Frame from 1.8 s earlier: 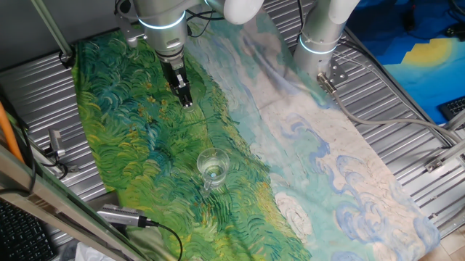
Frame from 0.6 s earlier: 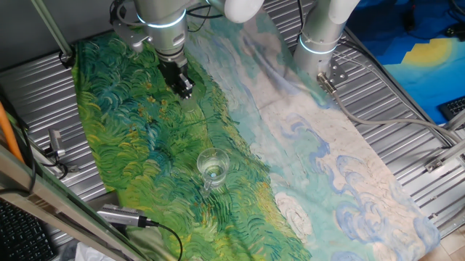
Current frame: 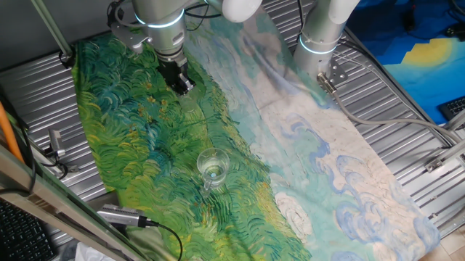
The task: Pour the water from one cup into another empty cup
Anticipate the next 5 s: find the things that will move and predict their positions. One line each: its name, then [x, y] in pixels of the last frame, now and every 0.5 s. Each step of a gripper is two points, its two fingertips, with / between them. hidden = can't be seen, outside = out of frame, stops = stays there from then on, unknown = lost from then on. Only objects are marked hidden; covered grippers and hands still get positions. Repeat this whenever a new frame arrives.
gripper: [180, 95]/[180, 95] [177, 108]/[177, 108] [175, 109]/[175, 109] [174, 109]/[174, 109] [174, 109]/[174, 109] [174, 109]/[174, 109] [177, 114]/[177, 114] [189, 138]/[189, 138] [197, 152]/[197, 152] stops

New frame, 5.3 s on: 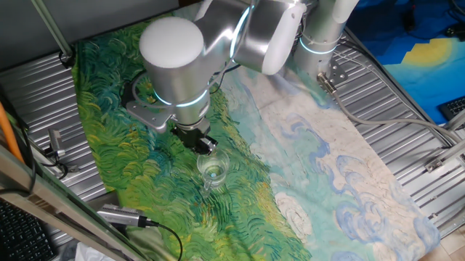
gripper: [198, 151]/[198, 151] [197, 152]/[197, 152] [201, 168]/[201, 168] [203, 174]/[203, 173] [205, 178]/[199, 174] [206, 182]/[200, 178] [205, 183]/[199, 180] [203, 186]/[197, 182] [202, 190]/[196, 186] [202, 191]/[196, 188] [207, 193]/[195, 186]

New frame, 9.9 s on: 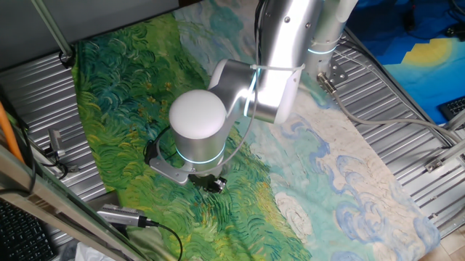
clear cup with handle: [212, 171] [210, 169] [206, 161] [202, 154] [200, 146] [199, 134] [198, 125] [198, 122] [198, 119] stops
gripper: [208, 188]/[203, 186] [205, 185]/[201, 182] [201, 175]/[196, 173] [198, 166]/[193, 164] [196, 159]/[191, 157] [193, 148]/[188, 146] [192, 137]/[187, 135] [192, 131]/[188, 129] [193, 127]/[189, 125] stops

